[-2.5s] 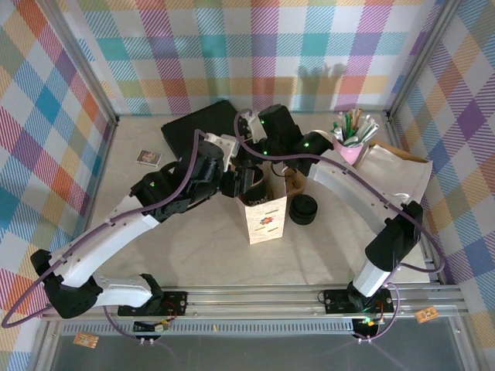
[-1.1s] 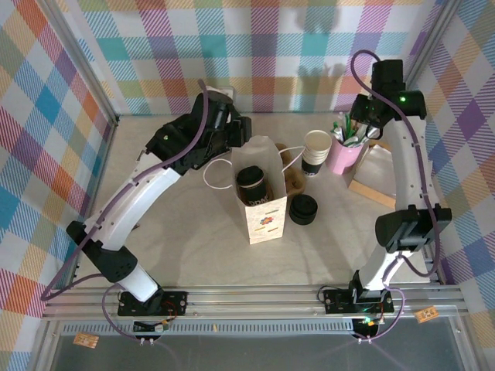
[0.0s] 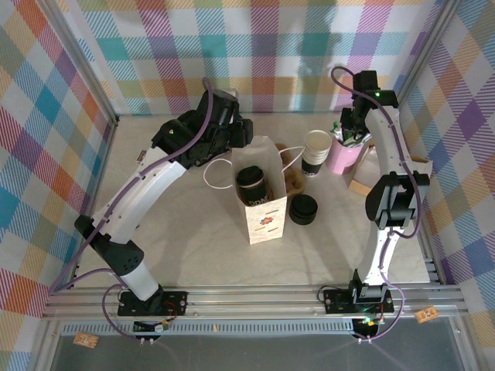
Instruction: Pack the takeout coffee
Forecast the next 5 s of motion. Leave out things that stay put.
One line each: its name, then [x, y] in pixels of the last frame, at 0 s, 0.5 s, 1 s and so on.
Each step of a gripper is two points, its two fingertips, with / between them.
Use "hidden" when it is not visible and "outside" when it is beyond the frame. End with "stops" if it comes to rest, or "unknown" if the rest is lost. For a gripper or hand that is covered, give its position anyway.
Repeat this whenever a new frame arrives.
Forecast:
green wrapped straw: [347, 134] [348, 129] [353, 120] [335, 111] [308, 129] [285, 162] hidden [243, 192] stops
robot's left gripper: [226, 127]/[245, 128] [225, 129]/[244, 129] [219, 130]/[238, 130] [209, 140]/[228, 139] [205, 146]/[224, 145] [203, 148]/[221, 147] [199, 150]/[218, 149] [197, 151]/[216, 150] [221, 138]/[240, 140] [247, 139]/[265, 145] [252, 132]/[271, 138]
robot's right gripper: [351, 129]/[356, 129] [356, 121]/[357, 121] [367, 99]/[367, 99] [363, 85]/[364, 85] [338, 112]/[338, 112] [295, 141]/[295, 141] [268, 164]/[272, 164] [279, 146]/[292, 146] [386, 161]/[403, 168] [380, 169]/[396, 177] [376, 171]/[395, 181]

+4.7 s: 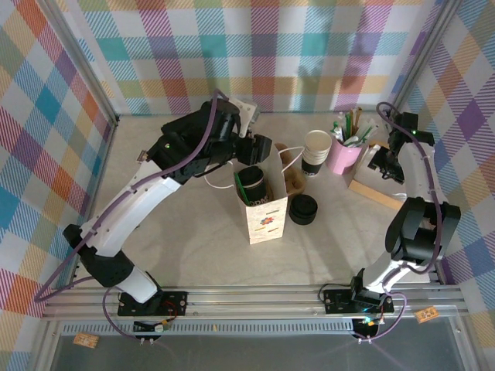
white paper napkin: [393, 175] [393, 175] [393, 175] [392, 174] [392, 173] [392, 171] [392, 166] [391, 163] [391, 161] [391, 158] [386, 141]
robot's left gripper: [249, 136]/[268, 143] [254, 127]/[273, 134] [256, 126]/[276, 133] [254, 126]/[275, 132] [254, 129]/[275, 134] [252, 130]/[272, 136] [251, 131]/[272, 136] [247, 132]/[268, 138] [242, 133]/[264, 138] [242, 132]/[263, 137] [243, 129]/[265, 135]
robot's right gripper: [378, 169]/[394, 178] [373, 173]/[392, 183] [370, 181]/[391, 191] [369, 186]/[380, 191] [375, 187]/[375, 188] [375, 186]/[376, 186] [379, 179]/[379, 179] [380, 175]/[380, 175] [377, 172]/[381, 174] [379, 171]/[380, 171] [386, 156]/[386, 156]

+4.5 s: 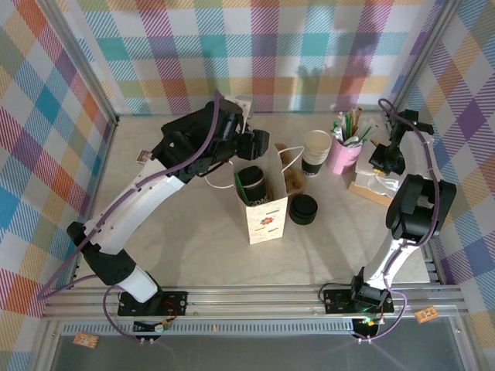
white paper napkin: [391, 158] [386, 141] [350, 120] [296, 108] [266, 113] [253, 121] [256, 130] [255, 133] [255, 148] [255, 162] [254, 177]
robot's left gripper: [242, 132]/[263, 137] [243, 129]/[264, 135] [256, 112]/[277, 117] [259, 100]/[275, 93] [248, 99]/[248, 99] [246, 105]/[246, 105] [256, 116]/[256, 116] [253, 122]/[254, 121] [174, 123]/[192, 120] [174, 130]/[194, 124] [172, 129]/[192, 123]
robot's right gripper: [379, 171]/[380, 172] [386, 156]/[387, 156] [357, 139]/[357, 139] [301, 135]/[301, 135] [274, 139]/[279, 134] [266, 144]/[285, 128] [251, 141]/[261, 134] [258, 139]/[259, 138] [255, 169]/[255, 168] [261, 176]/[262, 175] [258, 189]/[268, 176]

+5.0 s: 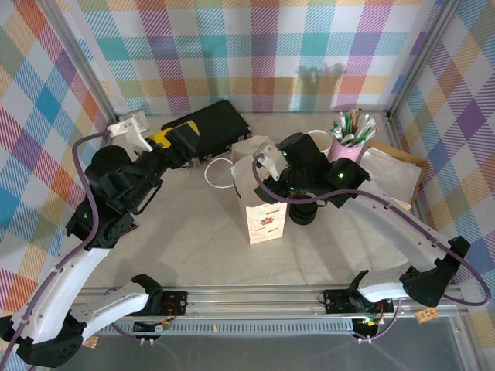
white paper napkin: [387, 175] [387, 175] [387, 175] [387, 175] [387, 175] [387, 175] [387, 175] [388, 173] [389, 172] [381, 139] [321, 127]
robot's left gripper: [172, 129]/[192, 123] [171, 135]/[190, 127] [180, 136]/[201, 131] [227, 126]/[249, 129] [261, 119]/[284, 126] [254, 119]/[279, 126] [250, 119]/[275, 126] [248, 124]/[274, 130] [246, 123]/[272, 128] [220, 127]/[247, 132] [186, 136]/[214, 138]
robot's right gripper: [258, 189]/[268, 176] [246, 163]/[260, 150] [251, 141]/[267, 133] [360, 120]/[381, 124] [377, 160]/[399, 171] [369, 167]/[392, 181] [372, 178]/[380, 183] [376, 173]/[384, 178] [380, 174]/[380, 174] [375, 140]/[375, 140] [315, 127]/[316, 127]

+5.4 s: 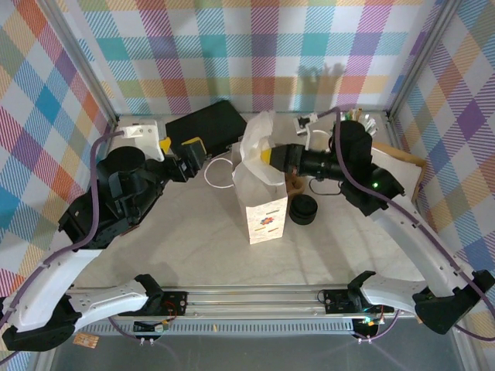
white paper napkin: [260, 148] [258, 156] [252, 163] [249, 167] [253, 173] [259, 181] stops
robot's left gripper: [170, 140]/[198, 140] [169, 142]/[196, 142] [172, 142]/[199, 141] [172, 144]/[198, 142] [165, 146]/[192, 143] [161, 154]/[188, 151] [142, 157]/[172, 153] [115, 165]/[141, 154] [131, 198]/[157, 192] [148, 188]/[172, 183] [154, 188]/[179, 184]
robot's right gripper: [263, 155]/[263, 155] [260, 163]/[260, 164] [252, 178]/[256, 177] [254, 180]/[266, 176] [249, 175]/[259, 172] [258, 193]/[267, 190] [260, 171]/[272, 169] [353, 129]/[371, 132] [343, 202]/[361, 204] [332, 185]/[351, 185] [327, 183]/[345, 182]

